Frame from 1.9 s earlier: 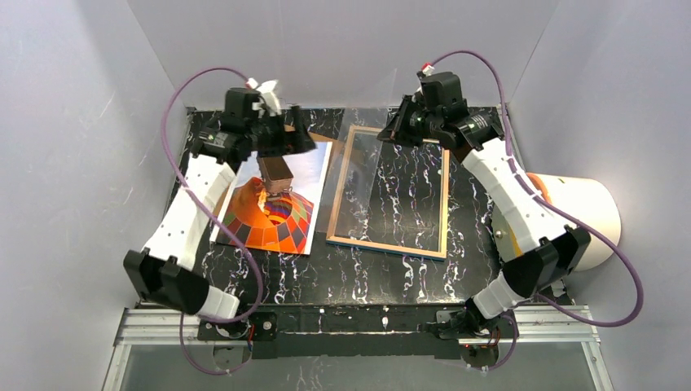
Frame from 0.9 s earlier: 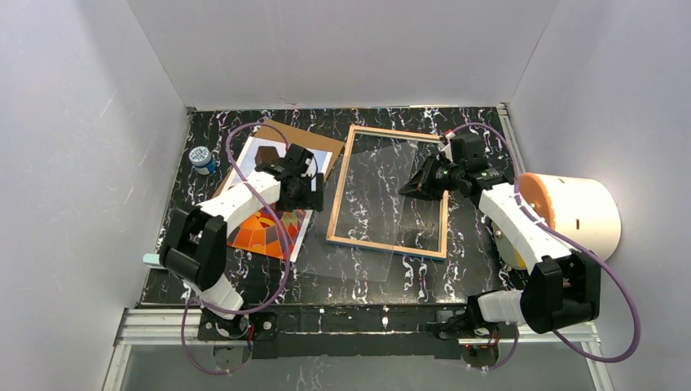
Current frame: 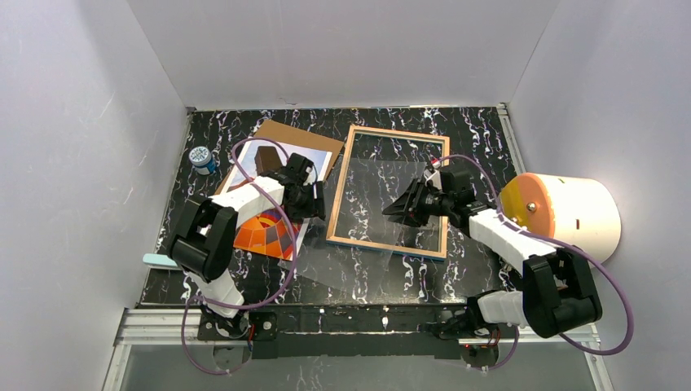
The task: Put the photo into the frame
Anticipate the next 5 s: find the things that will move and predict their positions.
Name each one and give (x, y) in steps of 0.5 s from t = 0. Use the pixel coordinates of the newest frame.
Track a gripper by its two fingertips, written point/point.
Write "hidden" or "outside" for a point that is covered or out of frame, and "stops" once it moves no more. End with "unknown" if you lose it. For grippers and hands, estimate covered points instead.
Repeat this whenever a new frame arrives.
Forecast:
clear glazing sheet: (366, 223) (371, 203) (379, 191) (387, 183) (390, 179) (388, 180) (383, 182) (377, 183) stops
wooden picture frame: (393, 190) (393, 190) (393, 190) (393, 190) (392, 191) (389, 193) (382, 197) (374, 201) stops
robot's left gripper: (307, 222)/(325, 219) (306, 213)/(326, 207) (310, 193)/(333, 188) (317, 195)/(338, 191) (332, 189)/(342, 188) (334, 188)/(337, 188) (322, 193)/(325, 194) (315, 188)/(324, 188) (312, 194)/(320, 194) (322, 201)/(324, 200) (321, 200)/(324, 199)
robot's right gripper: (383, 211)/(389, 218) (386, 209)/(386, 209) (410, 173)/(410, 173) (418, 164)/(418, 164) (419, 167)/(419, 167) (418, 166)/(418, 166) (411, 167)/(412, 167) (403, 169)/(403, 169) (401, 163)/(401, 163) stops

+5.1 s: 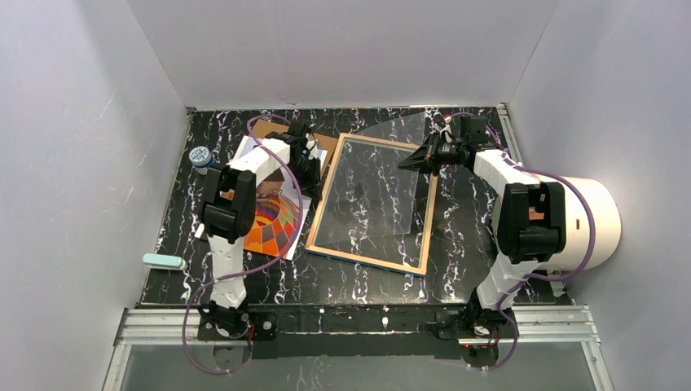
clear glazing sheet: (377, 181) (376, 183) (376, 184) (376, 185) (376, 193) (376, 198) (376, 200) (376, 201) (377, 201) stops
robot's left gripper: (320, 199)/(323, 198) (321, 200)/(323, 199) (321, 200)/(323, 200) (321, 200)/(322, 200) (321, 200)/(322, 200) (321, 200)/(322, 200) (320, 200)/(322, 200) (320, 200)/(323, 200) (323, 203)/(325, 202) (318, 201)/(327, 199) (267, 151)/(288, 143)
robot's right gripper: (399, 165)/(399, 165) (398, 170)/(398, 170) (396, 169)/(396, 169) (396, 169)/(396, 169) (395, 175)/(399, 181) (396, 177)/(407, 191) (414, 192)/(429, 203) (409, 194)/(419, 200) (407, 210)/(418, 216) (400, 185)/(410, 192) (343, 160)/(353, 166)

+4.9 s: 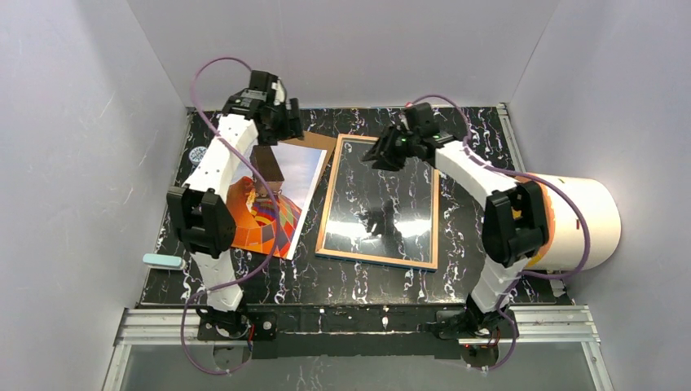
hot-air balloon photo: (267, 195) (267, 195) (267, 195) (265, 195) (263, 195) (263, 194) (263, 192) (265, 186) (291, 158) (303, 145) (304, 145)
robot's left gripper: (280, 144)/(302, 137) (262, 182)/(278, 174) (266, 202)/(279, 195) (268, 202)/(278, 196) (267, 202)/(278, 196) (267, 202)/(277, 196) (267, 201)/(277, 196) (263, 198)/(278, 189) (254, 191)/(275, 170) (275, 192)/(281, 163) (279, 191)/(274, 162)
robot's right gripper: (363, 159)/(373, 166) (307, 178)/(320, 184) (307, 189)/(320, 194) (298, 197)/(311, 203) (297, 201)/(308, 209) (287, 195)/(299, 206) (290, 197)/(294, 201) (293, 188)/(293, 188) (309, 144)/(309, 144) (314, 140)/(314, 140) (321, 141)/(321, 141)

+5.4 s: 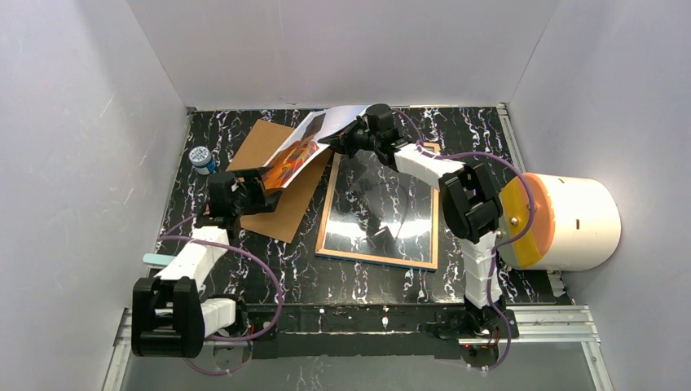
hot-air balloon photo: (307, 146) (315, 144) (308, 138) (300, 129) (293, 128) (289, 127) (285, 126) (285, 126) (284, 126) (290, 132) (344, 130)
robot's left gripper: (281, 189)/(273, 167) (278, 175)/(276, 170) (272, 135)/(272, 135) (267, 109)/(267, 109) (265, 109)/(265, 109) (262, 106)/(262, 106) (263, 109)/(263, 109) (263, 109)/(263, 109) (263, 109)/(263, 109) (265, 118)/(263, 98) (266, 106)/(271, 74)
robot's right gripper: (321, 140)/(321, 140) (326, 139)/(326, 139) (330, 130)/(333, 145) (341, 110)/(354, 113) (314, 156)/(328, 131) (311, 156)/(331, 133) (322, 158)/(343, 135) (315, 158)/(334, 132) (311, 141)/(317, 133) (315, 140)/(315, 140) (374, 116)/(374, 116)

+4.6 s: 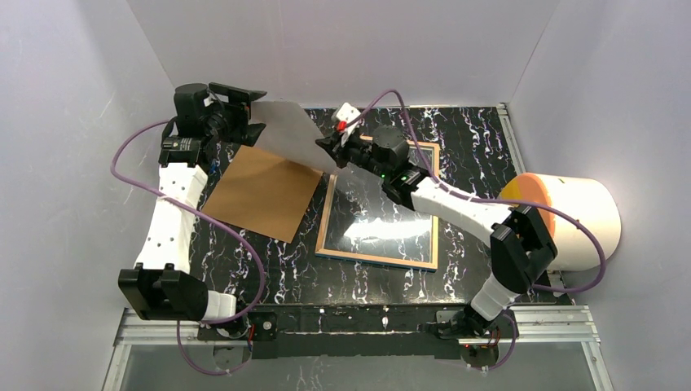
hot-air balloon photo: (292, 133) (353, 130) (378, 190) (383, 202) stops
robot's left gripper: (265, 121)/(263, 93) (266, 106)/(273, 75) (276, 132)/(287, 105) (289, 163)/(304, 140) (293, 175)/(310, 153) (308, 191)/(326, 173) (309, 194)/(328, 177) (304, 195)/(324, 180) (290, 174)/(314, 161) (248, 158)/(273, 149) (253, 183)/(278, 175)
robot's right gripper: (318, 139)/(318, 139) (387, 116)/(387, 116) (416, 161)/(416, 161) (421, 179)/(421, 179) (423, 169)/(423, 169) (419, 172)/(419, 172) (416, 173)/(419, 175) (422, 175)/(434, 183) (424, 158)/(438, 166) (354, 163)/(368, 167) (348, 167)/(362, 171)

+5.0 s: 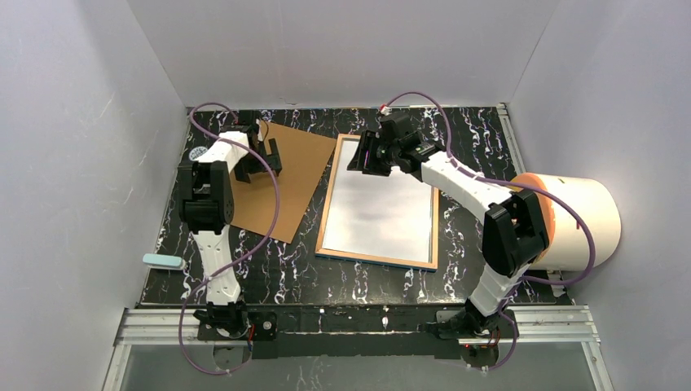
robot's left gripper: (253, 182)/(278, 174) (252, 191)/(277, 181) (236, 164)/(261, 156) (227, 173)/(251, 163) (231, 173)/(253, 162) (227, 174)/(248, 163) (229, 179)/(249, 167) (279, 182)/(300, 173) (277, 194)/(298, 183) (245, 167)/(271, 159) (235, 187)/(257, 175)
robot's right gripper: (348, 167)/(363, 171) (319, 177)/(333, 182) (298, 186)/(311, 193) (307, 191)/(319, 199) (303, 189)/(316, 198) (299, 186)/(311, 194) (300, 171)/(312, 178) (315, 175)/(326, 182) (326, 173)/(335, 180) stops

